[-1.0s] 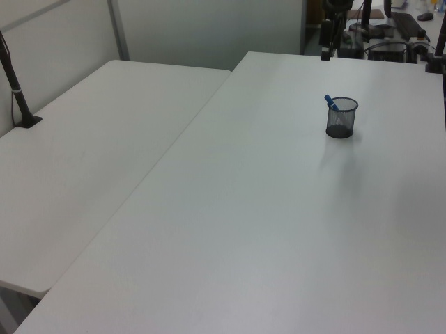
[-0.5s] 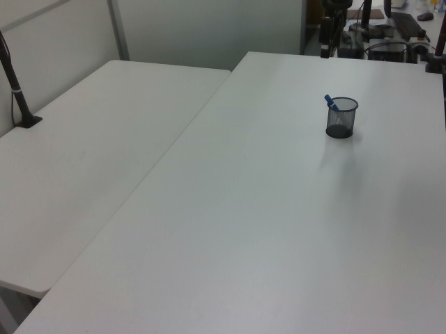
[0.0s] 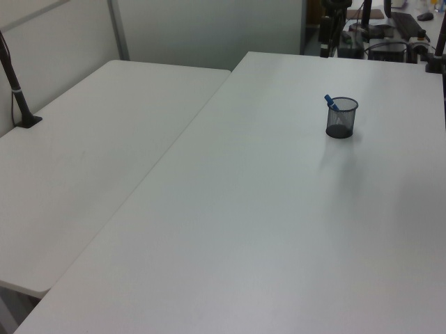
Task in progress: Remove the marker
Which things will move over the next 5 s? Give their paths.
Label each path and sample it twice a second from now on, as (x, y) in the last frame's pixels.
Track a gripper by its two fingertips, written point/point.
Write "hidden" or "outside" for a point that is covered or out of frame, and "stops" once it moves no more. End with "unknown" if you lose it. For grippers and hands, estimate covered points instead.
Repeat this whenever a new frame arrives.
gripper: (334, 46)/(325, 57) (334, 46)/(325, 57) (335, 44)/(328, 55) (332, 51)/(327, 63) (326, 90)/(325, 104) (329, 88)/(327, 102) (335, 70)/(336, 81) (327, 83)/(328, 93) (323, 98)/(323, 102) (324, 97)/(325, 100) (327, 92)/(329, 102)

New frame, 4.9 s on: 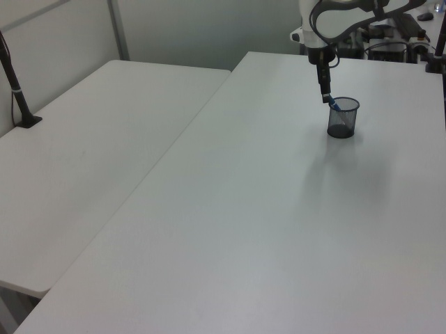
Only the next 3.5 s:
blue and white marker: (340, 113) (341, 112) (346, 101) (343, 71) (332, 96) (329, 135) (327, 163) (322, 174)
gripper: (325, 92)/(326, 102) (330, 96)/(331, 101) (333, 94)/(333, 97) (339, 44)/(340, 47) (324, 65)/(325, 68) (314, 124)/(314, 127) (314, 144)/(313, 148) (309, 147)/(308, 154)

